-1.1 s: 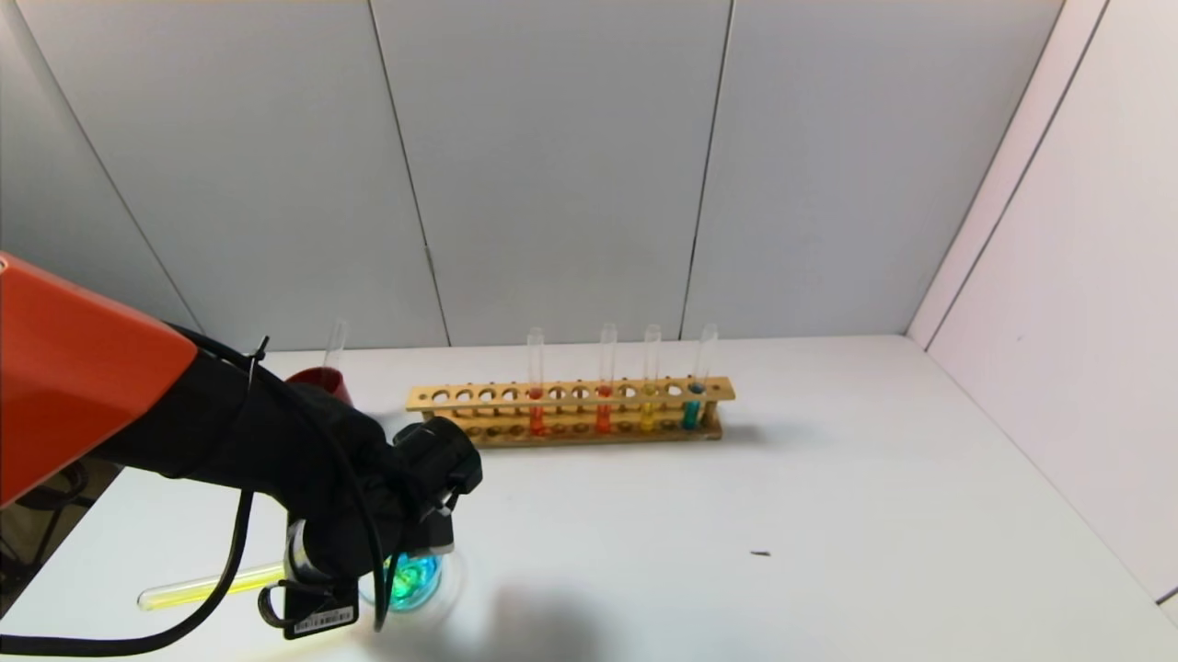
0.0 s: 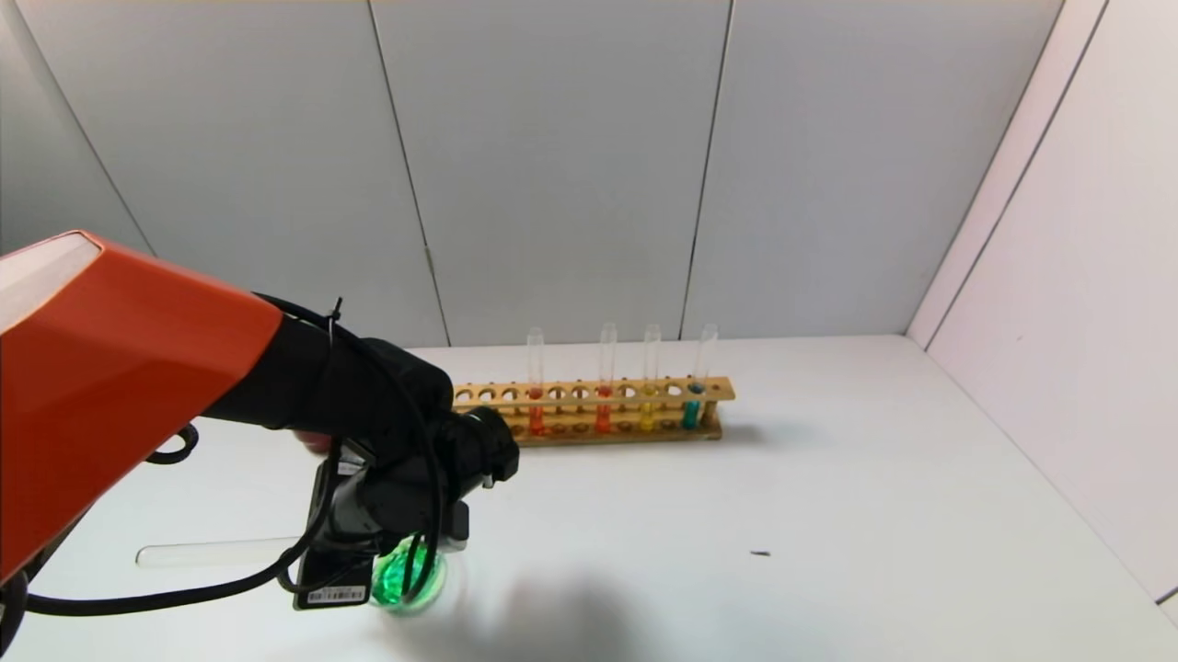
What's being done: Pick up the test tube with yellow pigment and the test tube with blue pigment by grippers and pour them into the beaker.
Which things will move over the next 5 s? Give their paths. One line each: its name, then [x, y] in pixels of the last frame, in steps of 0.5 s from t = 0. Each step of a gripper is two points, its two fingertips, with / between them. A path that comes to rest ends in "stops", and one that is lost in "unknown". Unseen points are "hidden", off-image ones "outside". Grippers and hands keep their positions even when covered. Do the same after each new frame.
test tube with yellow pigment: [271, 550] [271, 555] [269, 553] [266, 550] [258, 565] [260, 553] [261, 499] [259, 382] [263, 330] [272, 336] [282, 342]
robot's left gripper: [317, 541]/[315, 559] [315, 550]/[311, 567] [315, 545]/[311, 563] [316, 546]/[312, 563] [311, 555]/[308, 573] [299, 550]/[305, 567] [303, 454]/[317, 463] [281, 317]/[297, 320] [251, 287]/[267, 287] [268, 303]/[282, 302] [278, 307]/[292, 306]

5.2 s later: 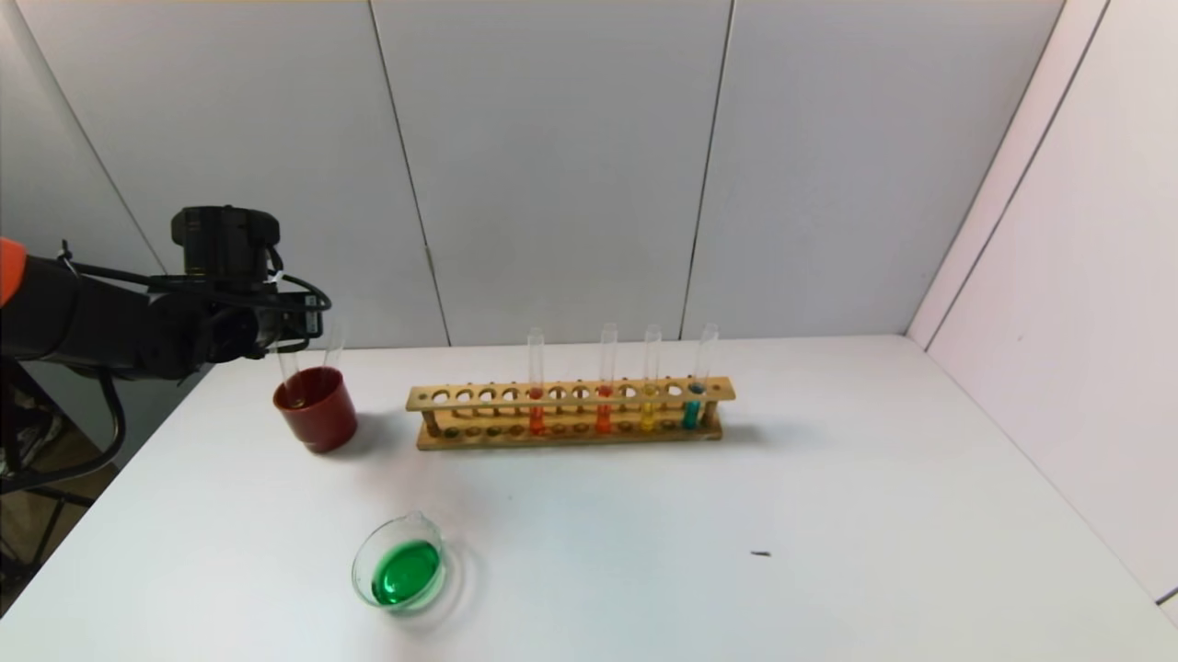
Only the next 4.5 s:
test tube with yellow pigment: [285, 344] [297, 366] [305, 376] stops
robot's left gripper: [282, 315]/[295, 314] [293, 339]/[306, 338] [296, 359]/[314, 358] [263, 353]/[333, 348] [220, 334]/[316, 328] [113, 367]/[238, 365] outside/[58, 518] outside outside outside

